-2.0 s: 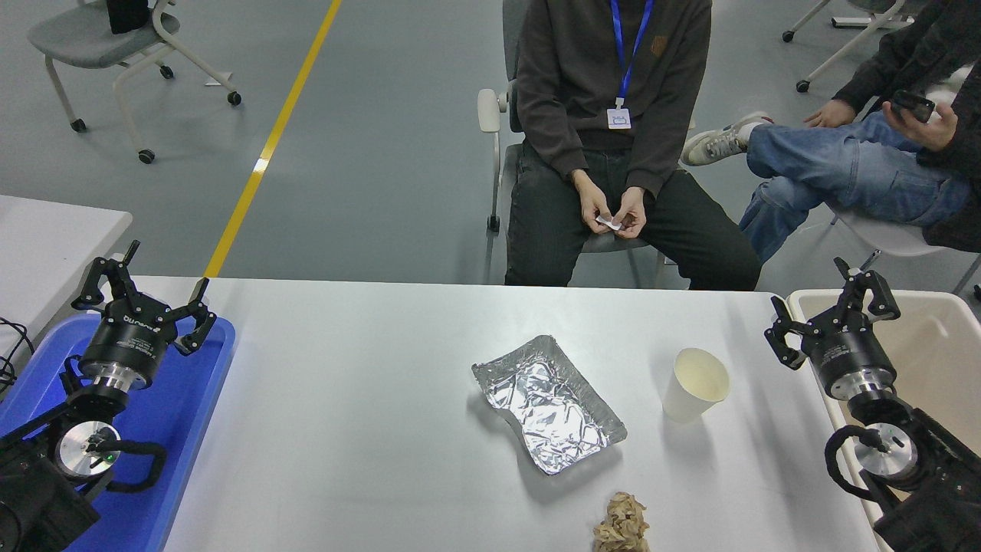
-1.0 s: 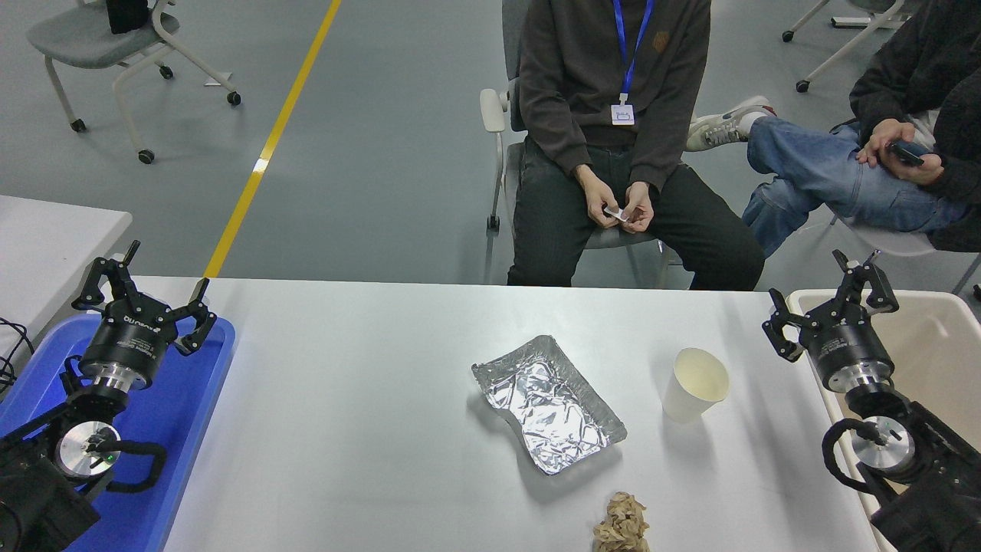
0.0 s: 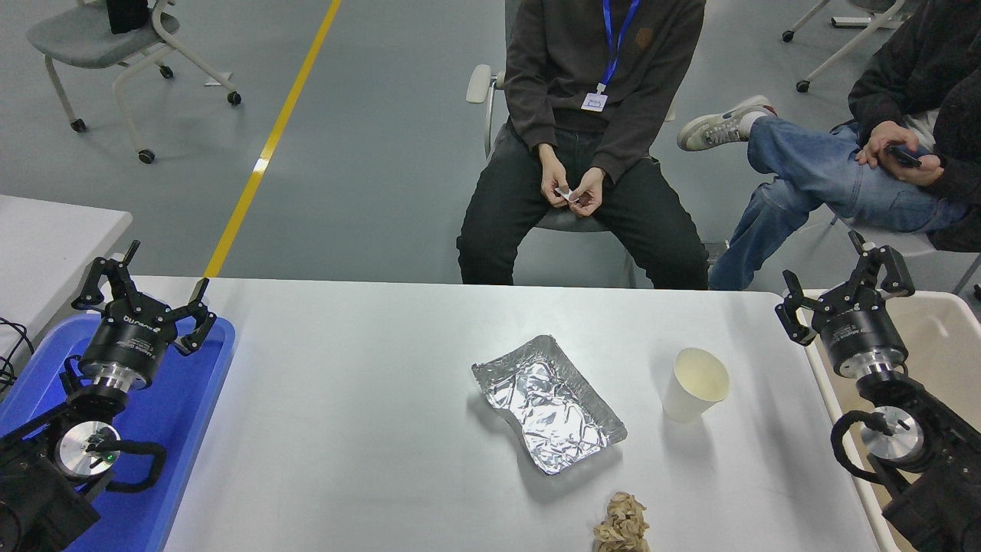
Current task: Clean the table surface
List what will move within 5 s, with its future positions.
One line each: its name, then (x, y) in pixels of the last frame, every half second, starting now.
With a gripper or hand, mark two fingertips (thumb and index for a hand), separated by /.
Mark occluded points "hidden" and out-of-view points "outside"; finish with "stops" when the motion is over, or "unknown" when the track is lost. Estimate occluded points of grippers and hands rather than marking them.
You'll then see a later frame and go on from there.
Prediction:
left hand of person with lanyard: (567, 190)/(561, 204) (579, 195)/(575, 209) (596, 206)/(593, 219) (611, 208)/(608, 223) (611, 207)/(608, 222) (605, 207)/(602, 221) (592, 204)/(589, 218) (563, 199)/(559, 213) (535, 192)/(530, 204) (527, 191)/(522, 203) (546, 196)/(541, 208)
right hand of person with lanyard: (573, 196)/(575, 209) (587, 201)/(587, 213) (609, 211)/(608, 223) (621, 213)/(618, 226) (620, 212)/(617, 225) (614, 212)/(611, 225) (600, 210)/(597, 223) (570, 204)/(566, 217) (543, 197)/(539, 210) (533, 195)/(528, 208) (556, 201)/(551, 213)
robot's right gripper: (855, 231)/(793, 266) (843, 234)/(786, 272) (835, 227)/(789, 273) (814, 214)/(792, 269) (785, 230)/(793, 282) (753, 290)/(788, 323) (719, 331)/(765, 345) (683, 352)/(734, 356) (679, 365)/(732, 366) (685, 369)/(738, 369) (686, 374)/(710, 374)

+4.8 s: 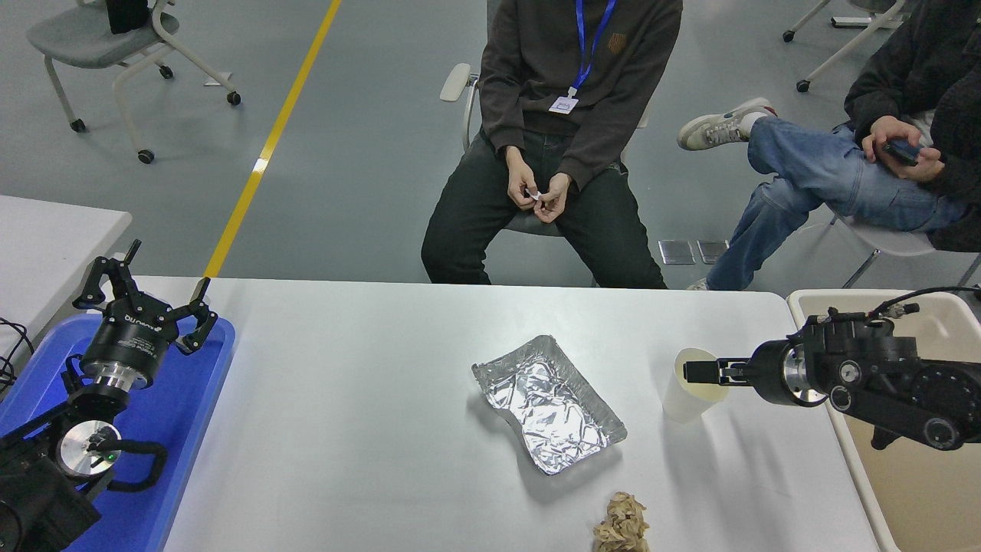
white paper cup: (694, 385) (692, 385) (693, 376) (727, 345) (792, 301) (871, 272) (936, 294) (966, 330) (979, 373) (972, 396) (966, 414)
left hand of person with lanyard: (535, 193)/(530, 205) (561, 200)/(556, 212) (593, 202)/(590, 215) (607, 204)/(604, 218) stops
right hand of person with lanyard: (543, 198)/(538, 210) (574, 206)/(570, 218) (604, 208)/(599, 220) (616, 210)/(611, 223) stops
robot's right gripper: (682, 372)/(727, 372) (697, 374)/(697, 374) (699, 380)/(699, 380) (734, 342)/(734, 342) (799, 296)/(799, 296) (895, 271)/(895, 271) (962, 295)/(962, 295) outside outside outside (972, 400)/outside

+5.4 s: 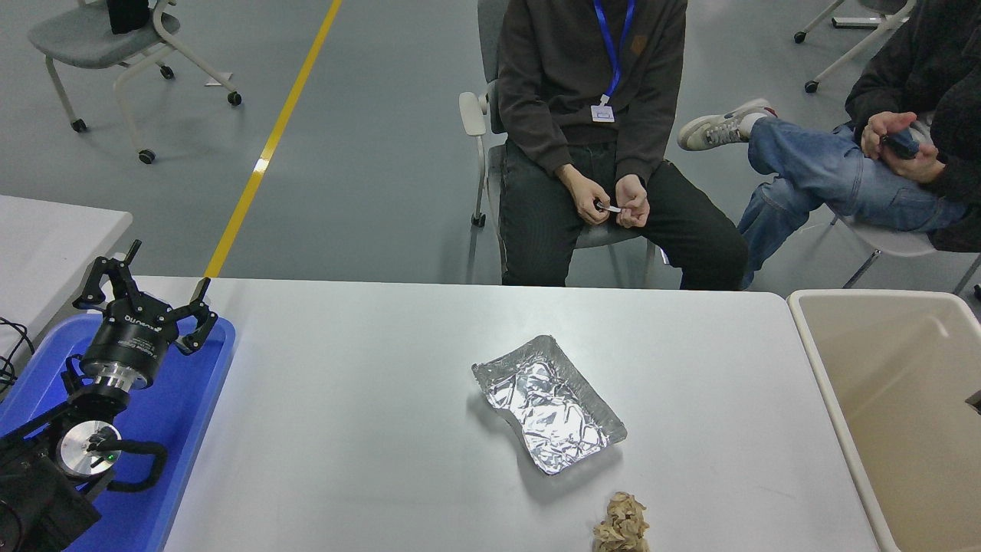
left hand of person with lanyard: (609, 204)/(605, 218) (609, 204)/(605, 218) (609, 202)/(605, 216) (609, 202)/(605, 216) (609, 203)/(605, 217) (602, 203)/(598, 217) (590, 202)/(586, 216) (590, 202)/(585, 216) (608, 200)/(602, 213) (611, 199)/(606, 211) (597, 201)/(593, 213)
right hand of person with lanyard: (622, 210)/(619, 219) (663, 2)/(671, 2) (665, 2)/(673, 0) (666, 2)/(674, 0) (665, 2)/(673, 0) (665, 2)/(672, 0) (664, 3)/(670, 0) (650, 18)/(654, 15) (625, 118)/(632, 132) (616, 191)/(622, 211) (614, 200)/(612, 209)
left hand of person in jeans: (904, 121)/(872, 153) (904, 126)/(871, 155) (802, 130)/(785, 155) (777, 180)/(765, 200) stops
right hand of person in jeans: (920, 147)/(883, 149) (920, 147)/(883, 150) (912, 113)/(877, 87) (878, 87)/(851, 61) (869, 93)/(842, 78) (860, 93)/(831, 87) (848, 98)/(822, 96) stops
robot's right gripper: (975, 397)/outside (978, 387)/outside outside (970, 281)/(948, 338) (912, 235)/(860, 284) (857, 234)/(797, 274) (833, 237)/(773, 274) (816, 230)/(757, 267) (805, 231)/(748, 269) (740, 227)/(707, 280) (679, 255)/(671, 311)

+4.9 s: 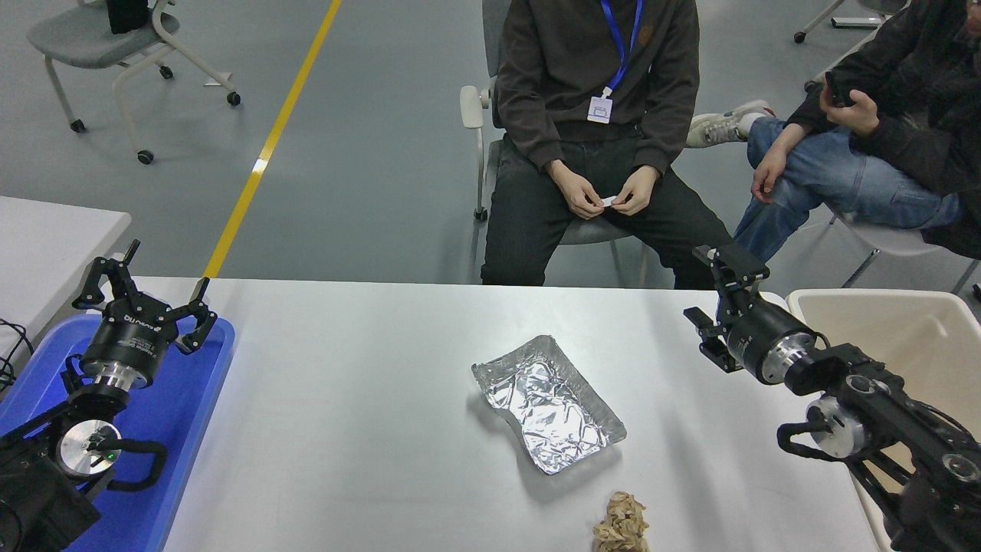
aluminum foil tray: (550, 403) (550, 403) (550, 403) (550, 403) (550, 403) (550, 403) (550, 403) (550, 403) (550, 403) (550, 395) (546, 373)
left hand of person with lanyard: (599, 201)/(596, 213) (582, 204)/(578, 215) (578, 202)/(575, 213) (579, 202)/(575, 213) (584, 199)/(581, 210) (585, 199)/(582, 210) (588, 199)/(584, 209) (593, 194)/(588, 205) (597, 185)/(592, 196) stops
right hand of person with lanyard: (616, 199)/(615, 209) (602, 204)/(601, 213) (599, 204)/(599, 215) (598, 204)/(596, 213) (590, 199)/(590, 209) (591, 199)/(591, 210) (599, 202)/(599, 211) (604, 197)/(604, 206) (603, 187)/(603, 195) stops
right hand of person in jeans: (852, 94)/(823, 89) (849, 92)/(825, 95) (851, 97)/(825, 95) (852, 98)/(828, 94) (852, 98)/(826, 95) (849, 103)/(823, 93) (844, 110)/(819, 94) (843, 107)/(815, 110) (846, 104)/(819, 113) (841, 111)/(814, 114) (839, 111)/(813, 112)
robot's right gripper: (692, 248)/(682, 304) (647, 288)/(657, 341) (632, 337)/(672, 372) (611, 344)/(661, 357) (542, 364)/(592, 361) (530, 390)/(579, 371) (538, 395)/(586, 375) (550, 403)/(597, 384) (561, 407)/(597, 393) (583, 407)/(583, 407) (576, 384)/(576, 384)

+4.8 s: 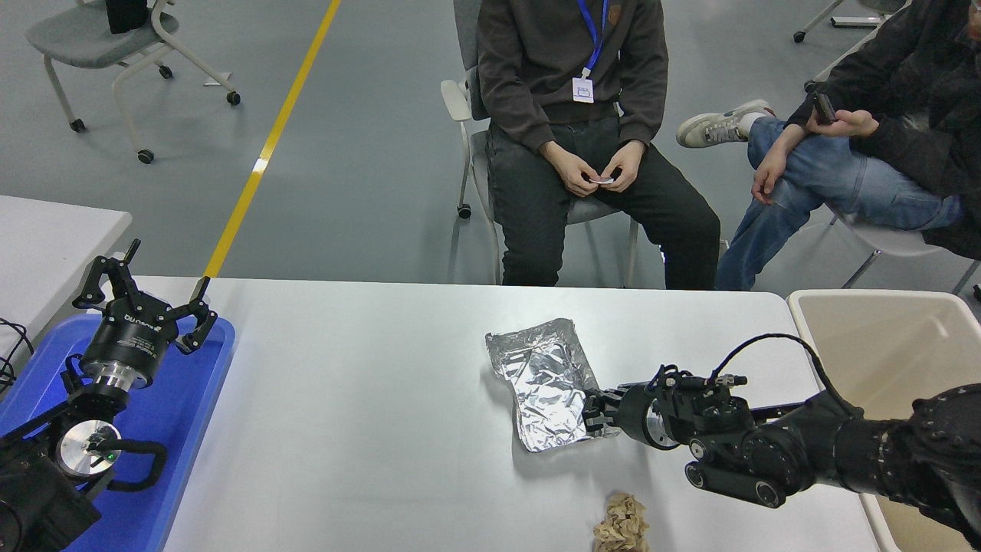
aluminum foil tray: (550, 383) (541, 359) (560, 338) (580, 311) (619, 271) (673, 235) (747, 217) (841, 218) (921, 250) (955, 293) (969, 347)
left hand of person with lanyard: (598, 176)/(593, 189) (598, 184)/(593, 195) (590, 193)/(585, 204) (585, 193)/(581, 204) (575, 195)/(567, 205) (554, 196)/(548, 207) (538, 195)/(531, 206) (537, 195)/(531, 206) (560, 197)/(554, 208) (574, 198)/(568, 209) (570, 197)/(564, 209)
right hand of person with lanyard: (602, 178)/(604, 187) (602, 185)/(604, 195) (601, 193)/(602, 202) (593, 193)/(596, 204) (583, 195)/(587, 205) (566, 200)/(569, 210) (548, 202)/(549, 211) (549, 203)/(550, 212) (573, 203)/(573, 212) (587, 202)/(588, 212) (583, 201)/(584, 211)
right hand of person in jeans: (838, 113)/(812, 113) (840, 107)/(814, 109) (842, 101)/(816, 104) (848, 100)/(819, 100) stops
robot's right gripper: (581, 397)/(581, 397) (573, 374)/(573, 374) (591, 358)/(591, 358) (613, 329)/(613, 329) (655, 289)/(655, 289) (704, 250)/(704, 250) (771, 244)/(771, 244) (885, 248)/(885, 248) (961, 284)/(961, 284) (977, 324)/(977, 324) outside

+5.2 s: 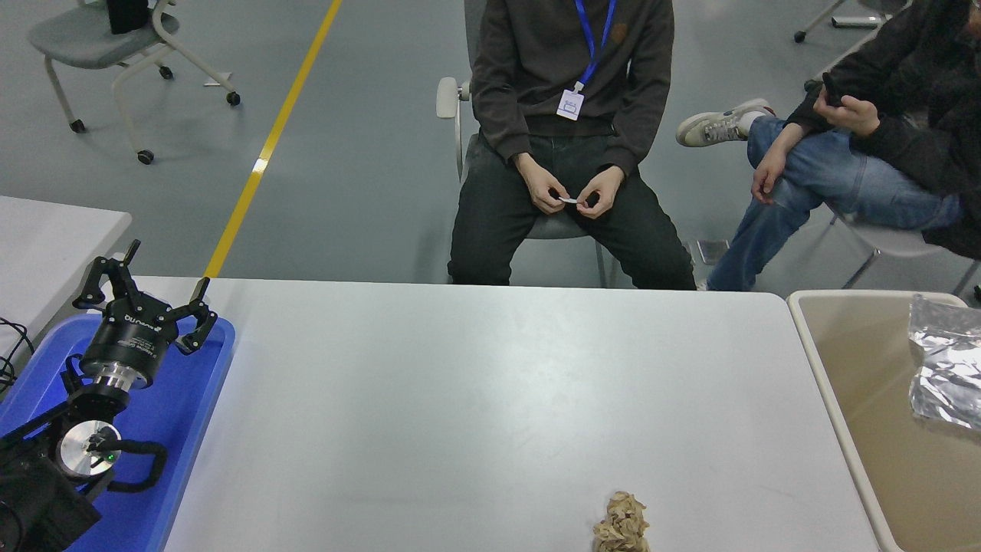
aluminum foil tray: (975, 371) (951, 408) (925, 403) (914, 397) (907, 396) hidden hidden hidden hidden hidden hidden
left hand of person with lanyard: (566, 196)/(559, 209) (557, 195)/(550, 207) (537, 193)/(531, 204) (538, 195)/(532, 205) (573, 198)/(569, 209) (611, 202)/(607, 213) stops
right hand of person with lanyard: (579, 199)/(579, 210) (569, 201)/(569, 210) (548, 202)/(548, 212) (549, 202)/(549, 212) (579, 199)/(579, 209) (622, 201)/(623, 210) stops
robot's right gripper: outside outside (972, 427)/(972, 427) (964, 421)/(964, 421) (939, 422)/(978, 416) (935, 414)/outside (954, 355)/outside outside outside outside/(974, 232) (901, 200)/(828, 243)

